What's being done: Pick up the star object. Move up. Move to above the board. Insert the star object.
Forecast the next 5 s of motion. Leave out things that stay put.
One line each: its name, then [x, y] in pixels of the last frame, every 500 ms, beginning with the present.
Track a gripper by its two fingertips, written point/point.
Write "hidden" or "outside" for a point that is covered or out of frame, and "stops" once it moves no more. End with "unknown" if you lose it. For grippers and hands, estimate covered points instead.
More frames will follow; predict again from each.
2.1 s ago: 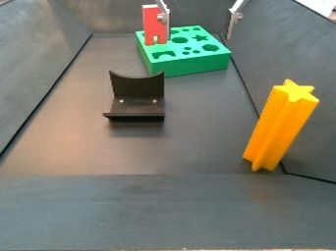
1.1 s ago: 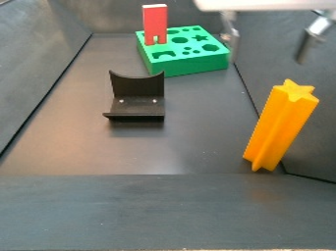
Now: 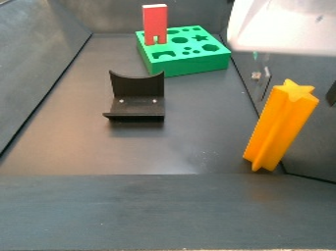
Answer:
yellow star-shaped peg: [280, 125] [284, 124] [285, 124] [289, 117] [298, 99] [310, 77] [321, 55] [328, 37] [320, 18] [283, 4] [253, 3]
gripper: [262, 99]/[324, 103] [275, 109]/[302, 111] [276, 108]/[304, 111] [279, 105]/[307, 108] [287, 83]/[317, 86] [301, 59]/[334, 62] [331, 13]/outside outside outside outside outside

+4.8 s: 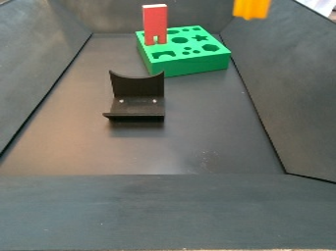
yellow star-shaped peg: [253, 3] hidden hidden hidden hidden [194, 1] [197, 4] [203, 9] [206, 12] [203, 12] [195, 10]

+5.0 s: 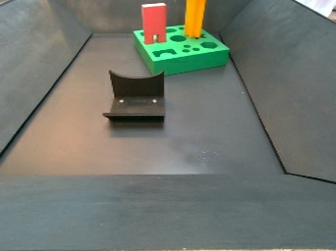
yellow star-shaped peg: [195, 10] [202, 12] [208, 12] [213, 9] [211, 10] [213, 12] [203, 10] [208, 13] [209, 11] [213, 12] [204, 17]
green board with shaped holes: [181, 48] [184, 50] [188, 51] [190, 50] [190, 50] [190, 50] [190, 50] [190, 50] [190, 50] [190, 49] [185, 48]
red two-pronged block: [154, 23] [157, 24] [162, 25] [163, 24] [163, 24] [163, 24] [163, 24] [163, 24] [163, 23] [164, 23] [159, 22]
gripper: outside outside outside outside outside outside outside outside outside outside [197, 0]/[206, 3]

